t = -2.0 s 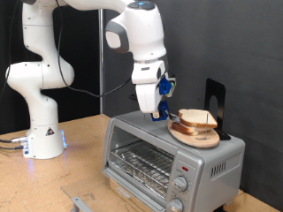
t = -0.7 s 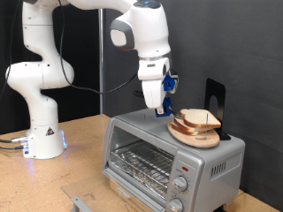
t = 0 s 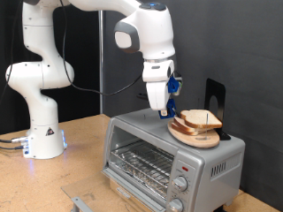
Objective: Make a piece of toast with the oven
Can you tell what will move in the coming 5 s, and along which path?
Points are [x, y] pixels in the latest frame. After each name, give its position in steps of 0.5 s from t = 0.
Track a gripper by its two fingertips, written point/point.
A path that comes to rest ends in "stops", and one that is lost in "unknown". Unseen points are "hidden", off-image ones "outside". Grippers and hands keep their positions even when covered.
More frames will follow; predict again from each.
slice of white bread: [202, 119] [202, 119] [202, 119] [202, 115] [201, 112] [200, 111] [197, 103] [190, 96] [186, 92] [163, 92] [138, 92]
fork with blue grip block: [170, 110] [171, 110] [172, 109] [173, 104] [173, 100] [171, 99] [167, 94] [160, 87] [156, 86] [136, 86] [111, 87]
gripper: [165, 114]/[167, 106] [166, 114]/[169, 107] [167, 113]/[170, 106] [171, 108]/[174, 101] [169, 104]/[172, 97] [167, 103]/[170, 97] [163, 98]/[167, 92] [154, 89]/[157, 82] [153, 90]/[157, 84] [128, 90]/[134, 84] [102, 91]/[109, 85]

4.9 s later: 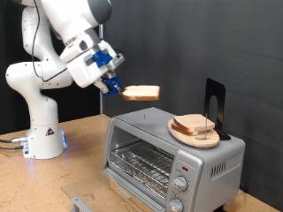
slice of white bread: [141, 93] [124, 91] [122, 95] [111, 123] [107, 150] [110, 160] [118, 157] [125, 160] [135, 159] [149, 156] [157, 157]
fork with blue grip block: [115, 87] [98, 87] [95, 92] [86, 116] [82, 142] [84, 152] [90, 151] [96, 151] [105, 148] [115, 143] [112, 143]
gripper: [107, 91]/[113, 85] [91, 91]/[98, 84] [88, 93]/[96, 87] [77, 122]/[87, 116] [74, 151]/[83, 144] [76, 156]/[84, 149] [86, 154]/[89, 146] [91, 158]/[93, 149] [103, 152]/[102, 145] [111, 146]/[110, 139] [113, 145]/[112, 138]

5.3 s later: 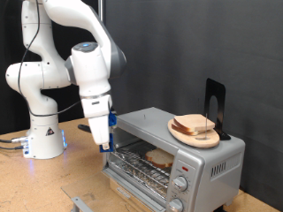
fork with blue grip block: [111, 143] [91, 141] [86, 130] [87, 111] [94, 106] [122, 97] [141, 99] [150, 105] [153, 109] stops
gripper: [106, 147]/[106, 140] [86, 145]/[90, 139] [82, 140]/[87, 133] [80, 115]/[85, 110] [88, 111]/[91, 106] [118, 99]/[118, 95] [140, 101]/[139, 97] [148, 110]/[146, 106] [149, 115]/[146, 108] [149, 109]/[146, 102] [144, 98]/[140, 91]

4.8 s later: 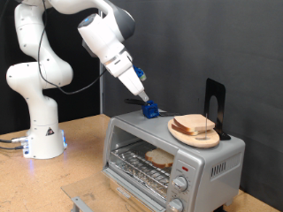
gripper: [146, 99]/[142, 93] [141, 94]/[138, 86] [115, 86]/[116, 78] [83, 86]/[89, 78] [73, 85]/[80, 73] [51, 95]/[63, 75] [47, 103]/[61, 80] [38, 124]/[52, 98] [37, 133]/[49, 106] [40, 140]/[52, 114] [42, 174]/[58, 150]

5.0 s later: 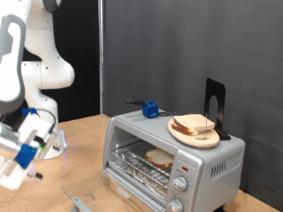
glass oven door with handle: [111, 201] [111, 201] [111, 201] [112, 195] [115, 183] [125, 169] [135, 163] [138, 162] stops
gripper: [42, 174]/[58, 150] [46, 193]/[63, 170] [64, 195]/[79, 173] [73, 181]/[85, 158] [77, 158]/[85, 133] [96, 140]/[103, 114] [109, 137]/[116, 112] [113, 134]/[120, 109] [99, 127]/[106, 102] [97, 130]/[103, 103] [99, 152]/[106, 122]

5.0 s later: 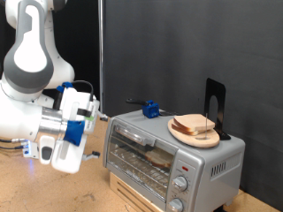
gripper: [99, 152]/[106, 122] [103, 153]/[110, 123] [113, 185]/[123, 153] [121, 184]/[128, 151] [138, 210]/[143, 177] outside/[151, 199] outside/[150, 199] outside/[162, 202] outside/[172, 194] outside/[173, 187] [172, 210]/[173, 194]

